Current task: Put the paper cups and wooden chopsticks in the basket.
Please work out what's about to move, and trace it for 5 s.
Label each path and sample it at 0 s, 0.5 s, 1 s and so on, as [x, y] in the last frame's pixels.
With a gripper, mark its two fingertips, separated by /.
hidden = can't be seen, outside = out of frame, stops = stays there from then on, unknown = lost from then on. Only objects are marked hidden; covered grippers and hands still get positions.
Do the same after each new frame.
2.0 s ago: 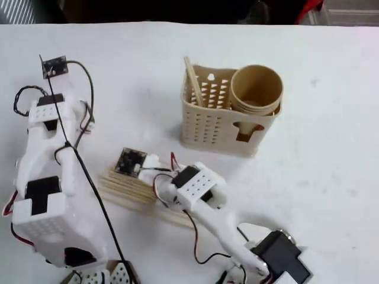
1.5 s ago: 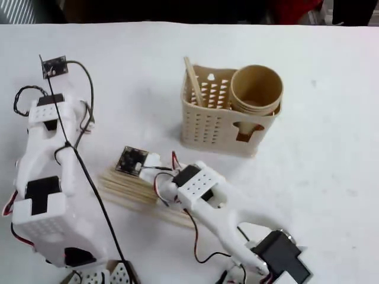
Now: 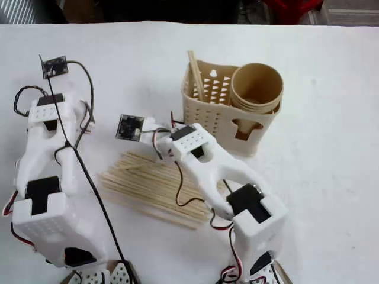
wooden chopstick: [165, 160] [168, 166] [171, 172] [172, 174] [172, 174] [170, 159] [168, 134] [181, 122] [194, 109] [207, 96] [202, 91]
right gripper: [171, 158]/[172, 153] [175, 160]/[177, 154] [180, 162]/[183, 155] [184, 168]/[186, 157] [183, 171]/[182, 162] [179, 159]/[179, 153] [174, 140]/[175, 135] [182, 119]/[190, 115] [190, 98]/[205, 94] [199, 78]/[220, 73] [186, 132]/[208, 109]

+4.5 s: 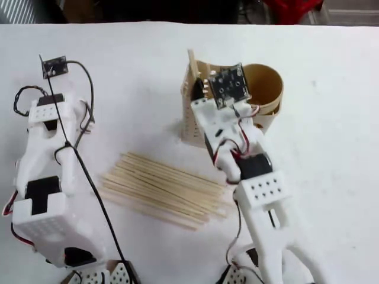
wooden chopstick: [207, 96] [202, 91] stops
wooden chopstick: [176, 170] [176, 170] hidden hidden [176, 170] [176, 170] [176, 170] [176, 170] [176, 168] hidden [179, 161]
right gripper: [199, 78]/[220, 73] [186, 132]/[208, 109] [165, 166]/[173, 148] [165, 171]/[169, 159] [170, 171]/[173, 161] [173, 172]/[176, 162] [174, 172]/[177, 163] [174, 172]/[176, 166] [175, 169]/[176, 165] [170, 167]/[172, 163] [158, 154]/[160, 150]

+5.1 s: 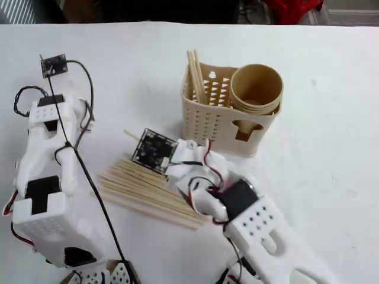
wooden chopstick: [179, 161] [187, 99] [194, 50] [202, 88] stops
right gripper: [155, 151]/[158, 147] [172, 79]/[176, 76] [185, 24]/[193, 20] [189, 35]/[212, 24] [173, 102]/[192, 86] [163, 152]/[177, 135] [167, 169]/[173, 156] [173, 172]/[178, 162] [174, 172]/[177, 164] [174, 172]/[177, 165] [172, 168]/[175, 163]

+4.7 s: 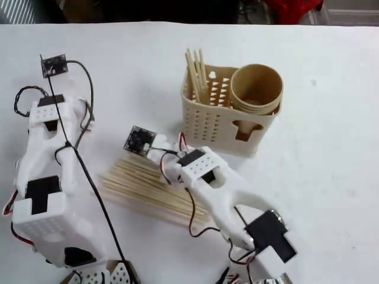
pile of wooden chopsticks: [163, 189] [163, 189] [163, 189] [163, 189] [163, 189] [163, 189] [163, 189] [163, 189] [163, 189] [167, 183] [170, 177]
left gripper: [66, 112]/[73, 111] [66, 112]/[73, 111] [66, 112]/[73, 111] [66, 112]/[73, 111] [66, 112]/[73, 111] [66, 112]/[73, 111] [66, 112]/[73, 111] [66, 112]/[73, 111] [66, 112]/[73, 111] [61, 113]/[68, 112] [56, 114]/[63, 112]
right gripper: [175, 172]/[177, 166] [171, 166]/[173, 160] [173, 170]/[175, 165] [173, 172]/[176, 166] [171, 172]/[174, 165] [169, 172]/[172, 164] [168, 169]/[171, 162] [165, 185]/[168, 177] [157, 209]/[157, 202] [156, 208]/[156, 201] [155, 206]/[155, 199]

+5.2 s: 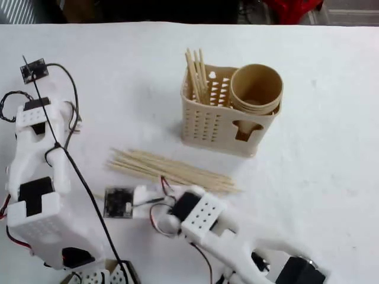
wooden chopstick: [143, 211] [143, 211] [142, 210] [142, 209] [142, 209] [144, 203] [149, 183] [150, 174] [149, 177] stops
wooden chopstick: [179, 164] [179, 164] [179, 164] [179, 164] [179, 164] [179, 164] [178, 159] hidden [176, 155] [176, 153] [180, 147]
right gripper: [155, 206]/[155, 199] [162, 193]/[163, 187] [162, 197]/[163, 190] [155, 216]/[154, 209] [156, 220]/[155, 214] [162, 209]/[162, 204] [172, 185]/[173, 180] [173, 168]/[176, 159] [169, 163]/[172, 152] [170, 158]/[173, 150] [167, 141]/[169, 137]

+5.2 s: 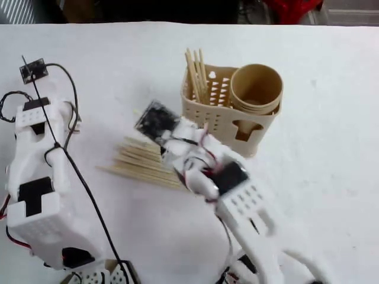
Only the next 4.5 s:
wooden chopstick: [182, 144] [187, 121] [191, 98] [196, 86] [201, 89] stops
right gripper: [163, 133]/[166, 129] [170, 107]/[178, 101] [177, 82]/[190, 73] [176, 87]/[191, 75] [163, 140]/[174, 122] [160, 174]/[166, 159] [165, 186]/[168, 172] [174, 169]/[178, 157] [177, 170]/[181, 157] [174, 177]/[178, 164]

